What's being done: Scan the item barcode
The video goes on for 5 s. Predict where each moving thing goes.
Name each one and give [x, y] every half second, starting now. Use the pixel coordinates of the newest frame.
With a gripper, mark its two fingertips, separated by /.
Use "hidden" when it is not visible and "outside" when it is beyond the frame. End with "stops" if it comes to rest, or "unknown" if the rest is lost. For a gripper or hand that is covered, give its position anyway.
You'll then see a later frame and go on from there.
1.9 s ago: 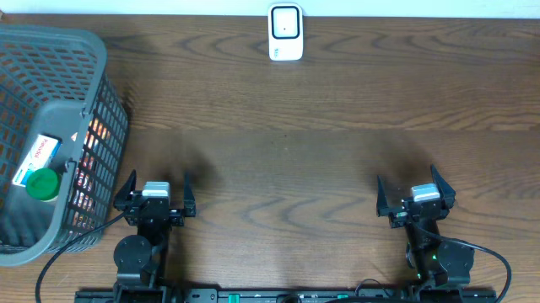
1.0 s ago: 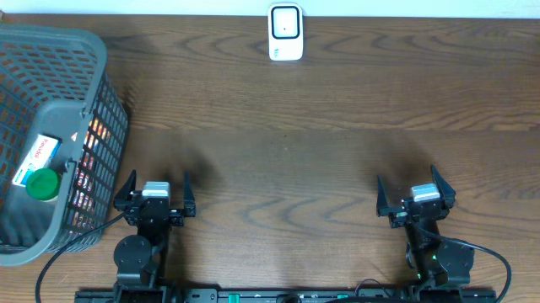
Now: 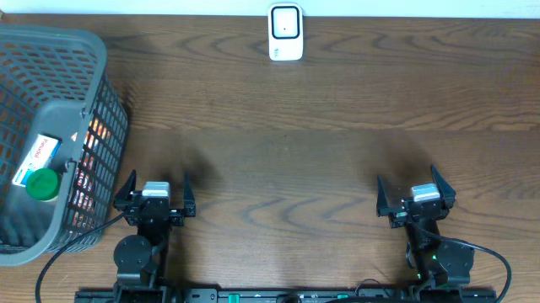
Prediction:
robot's left gripper: [136, 171]/[184, 173] [136, 171]/[184, 173] [140, 170]/[188, 174] [174, 161]/[217, 179] [129, 128]/[187, 137] [31, 121]/[102, 100] outside outside/[15, 146] [25, 201]/[42, 159] [35, 207]/[51, 168] [47, 211]/[62, 174]

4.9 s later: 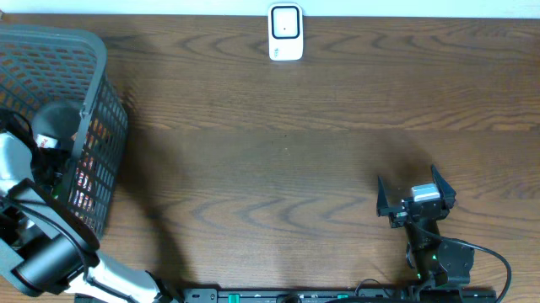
white jar with green lid: [43, 184] hidden hidden hidden hidden hidden hidden [258, 151] [246, 148] [239, 147] [239, 147]
robot's left gripper: [44, 210]/[59, 172] [51, 203]/[62, 179] [44, 194]/[53, 169] [27, 155]/[35, 123] [133, 128]/[151, 107] [224, 141]/[247, 125] [248, 170]/[262, 151] [255, 159]/[275, 145] [235, 152]/[258, 145] [229, 154]/[257, 143] [218, 123]/[260, 115]

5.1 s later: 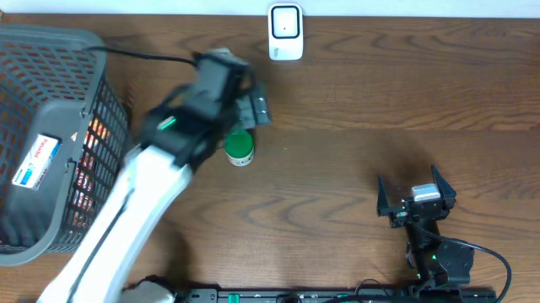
red candy bar: [83, 187] [83, 187] [83, 187] [83, 187] [84, 187] [89, 189] [77, 180] [49, 141] [165, 128] [278, 147] [305, 164]
robot's left gripper: [214, 104]/[260, 96] outside/[45, 96] outside/[20, 146] [39, 194]/[73, 164] [66, 202]/[100, 177] [76, 196]/[104, 179] [86, 192]/[93, 187] [11, 118]/[20, 111] [172, 108]/[180, 107] [291, 140]/[297, 141] [331, 167]/[335, 167]

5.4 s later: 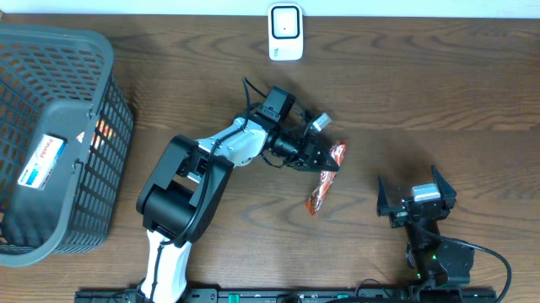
red candy bar: [327, 178] [341, 162] [344, 174] [343, 186] stops
robot's left gripper: [335, 169]/[338, 168] [348, 154]/[349, 156] [355, 144]/[353, 151] [364, 120]/[354, 145] [325, 80]/[320, 92] [306, 65]/[294, 100] outside [47, 86]/[59, 48] [3, 150]/[28, 111] [14, 152]/[51, 127] [26, 137]/[72, 136]

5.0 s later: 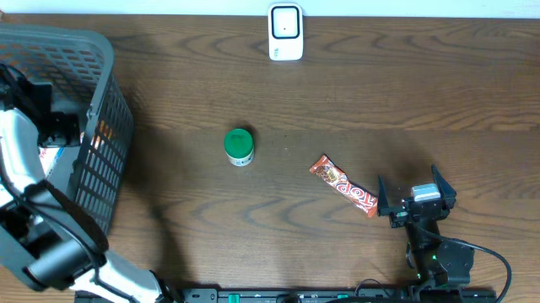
white Panadol box: [42, 162] [42, 162] [42, 162] [42, 162] [49, 163] [56, 166] [43, 150] [106, 137] [187, 125] [256, 139] [281, 191]
robot's left gripper: [26, 137]/[72, 136] [28, 145]/[71, 148] [26, 149]/[68, 150] [36, 151]/[69, 148] [42, 154]/[66, 145] [45, 156]/[63, 144] [16, 132]/[34, 119] [16, 92]/[37, 79] [168, 78]/[192, 80] [264, 121]/[284, 124] [285, 170]/[305, 174]

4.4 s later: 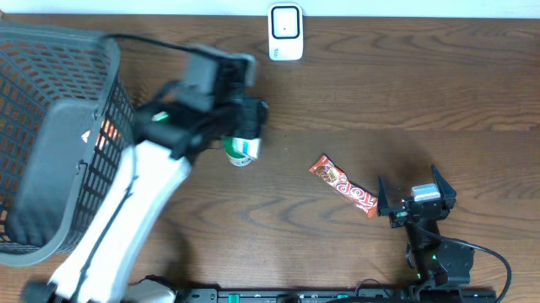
white Panadol box: [251, 129] [276, 181] [282, 192] stops
robot's left gripper: [249, 110]/[269, 113] [287, 163]/[304, 167] [281, 168]/[316, 176] [266, 151]/[306, 161] [231, 160]/[273, 160] [116, 97]/[172, 78] outside [41, 139]/[68, 104] [79, 147]/[106, 120] [84, 149]/[111, 122] [88, 152]/[116, 126]

